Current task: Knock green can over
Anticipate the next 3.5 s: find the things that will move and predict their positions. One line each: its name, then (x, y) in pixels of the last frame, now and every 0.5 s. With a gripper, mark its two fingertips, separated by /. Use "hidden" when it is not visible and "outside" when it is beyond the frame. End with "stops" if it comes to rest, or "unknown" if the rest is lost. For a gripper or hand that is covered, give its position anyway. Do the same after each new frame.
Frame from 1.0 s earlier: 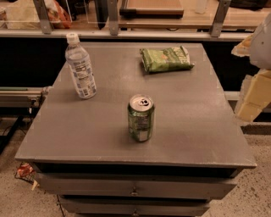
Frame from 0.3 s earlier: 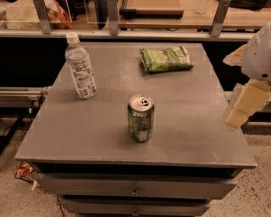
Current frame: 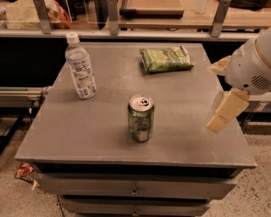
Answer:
green soda can: (141, 118) (141, 118) (141, 118) (138, 117) (123, 107) (107, 100) (102, 101) (100, 103)
robot gripper with yellow fingers: (206, 132)/(209, 68) (179, 136)/(187, 78) (157, 139)/(168, 85) (139, 134)/(152, 83) (124, 118)/(141, 71) (115, 104)/(136, 59) (129, 100)/(151, 54) (144, 99)/(166, 51)

